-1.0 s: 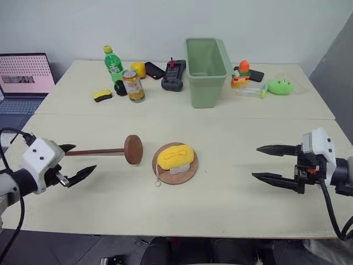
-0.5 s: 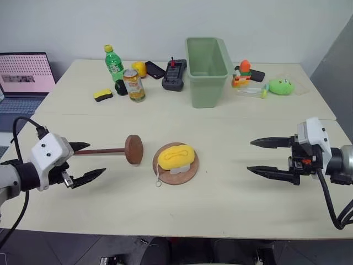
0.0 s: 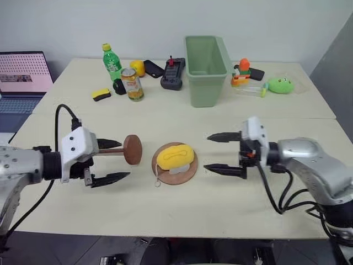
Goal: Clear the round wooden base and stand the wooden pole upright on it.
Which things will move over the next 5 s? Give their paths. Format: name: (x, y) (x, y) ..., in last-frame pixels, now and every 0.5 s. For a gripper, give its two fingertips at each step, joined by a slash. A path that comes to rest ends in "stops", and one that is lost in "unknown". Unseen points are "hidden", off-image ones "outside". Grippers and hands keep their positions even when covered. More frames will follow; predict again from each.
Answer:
yellow plush keychain toy: (175, 158) (175, 158) (173, 155) (238, 121) (287, 141) (287, 145) stops
wooden pole with round top: (115, 150) (115, 150) (115, 150) (115, 150) (115, 150) (115, 150) (115, 150) (115, 150) (115, 150) (115, 150) (120, 137)
left gripper: (122, 144)/(131, 173) (129, 148)/(135, 177) (135, 144)/(142, 173) (176, 128)/(183, 157) (219, 128)/(224, 155) (216, 120)/(223, 147) (135, 109)/(143, 138) (104, 137)/(107, 163) (110, 140)/(115, 162) (108, 142)/(112, 159) (120, 137)/(122, 142)
right gripper: (207, 138)/(203, 166) (175, 144)/(171, 167) (176, 146)/(174, 160) (241, 120)/(237, 127) (287, 139)/(283, 145) (295, 136)/(282, 136) (233, 122)/(223, 148) (209, 136)/(204, 166) (206, 142)/(201, 173) (207, 145)/(202, 176) (209, 147)/(204, 178)

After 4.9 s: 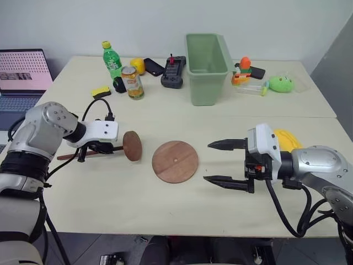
wooden pole with round top: (114, 149) (147, 88) (169, 88) (177, 102) (179, 103) (179, 102) (179, 105) (169, 109) (169, 115) stops
left gripper: (112, 147)/(114, 152) (151, 100)/(153, 105) (174, 102)/(177, 106) (181, 114)/(184, 117) (182, 113)/(185, 117) (182, 112)/(185, 115) (183, 114)/(186, 118) (175, 118)/(178, 122) (175, 124)/(178, 128) (174, 125)/(177, 130) (168, 139)/(173, 151)
right gripper: (207, 146)/(203, 177) (215, 150)/(210, 181) (214, 155)/(208, 184) (212, 158)/(206, 186) (212, 158)/(206, 186) (212, 156)/(205, 184) (212, 156)/(206, 184) (211, 156)/(205, 184) (211, 155)/(204, 183) (209, 153)/(202, 181) (208, 154)/(201, 181)

